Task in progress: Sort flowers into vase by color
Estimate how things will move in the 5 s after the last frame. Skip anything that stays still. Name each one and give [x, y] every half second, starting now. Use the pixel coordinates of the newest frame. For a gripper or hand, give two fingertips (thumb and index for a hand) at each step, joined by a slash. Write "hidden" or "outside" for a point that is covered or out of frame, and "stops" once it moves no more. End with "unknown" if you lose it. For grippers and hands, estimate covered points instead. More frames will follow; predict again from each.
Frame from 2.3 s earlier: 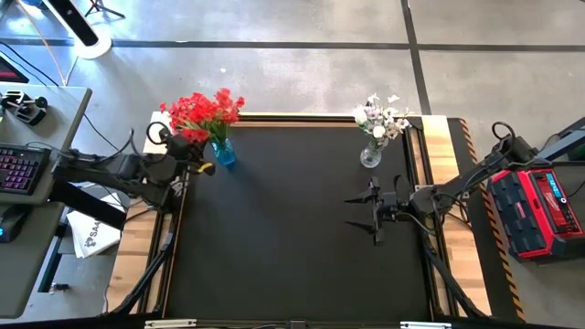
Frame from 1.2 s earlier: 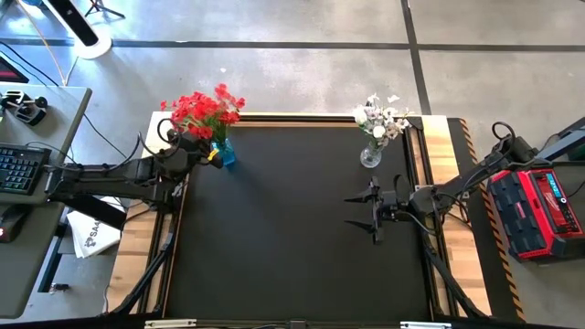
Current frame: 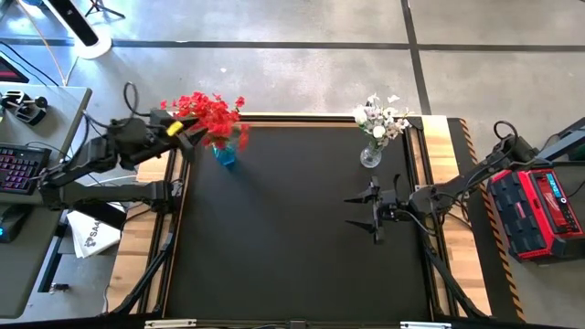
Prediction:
left gripper: [199, 118]/[208, 130] [223, 153]/[230, 165] [246, 187]/[252, 201] [250, 193]/[254, 206] [239, 179]/[243, 192] [229, 165]/[232, 178] [225, 167]/[227, 181] [223, 175]/[223, 188] [229, 179]/[228, 193] stops
right gripper: [343, 201]/[345, 221] [354, 204]/[353, 223] [365, 206]/[362, 224] [371, 205]/[368, 219] [373, 200]/[372, 210] [376, 196]/[377, 200] [375, 199]/[376, 202] [373, 204]/[374, 207] [373, 211]/[375, 215] [369, 204]/[369, 208] [370, 193]/[369, 198]

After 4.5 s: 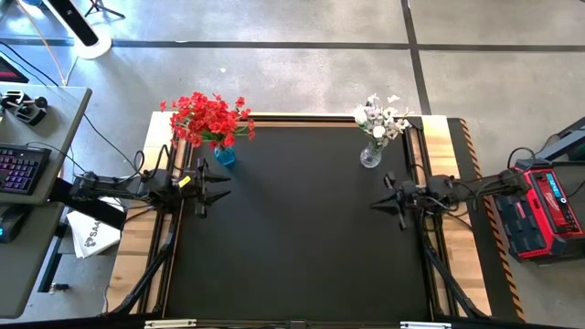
right gripper: [369, 204]/[369, 208] [370, 193]/[369, 198] [370, 183]/[369, 187] [370, 174]/[368, 177] [370, 172]/[367, 175] [370, 192]/[370, 195] stops

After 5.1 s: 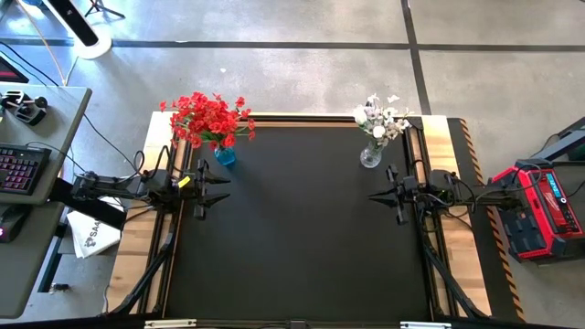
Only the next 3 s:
human hand: outside outside outside outside [0, 243]/[4, 229] [0, 233]/[5, 218] [0, 225]/[6, 209]

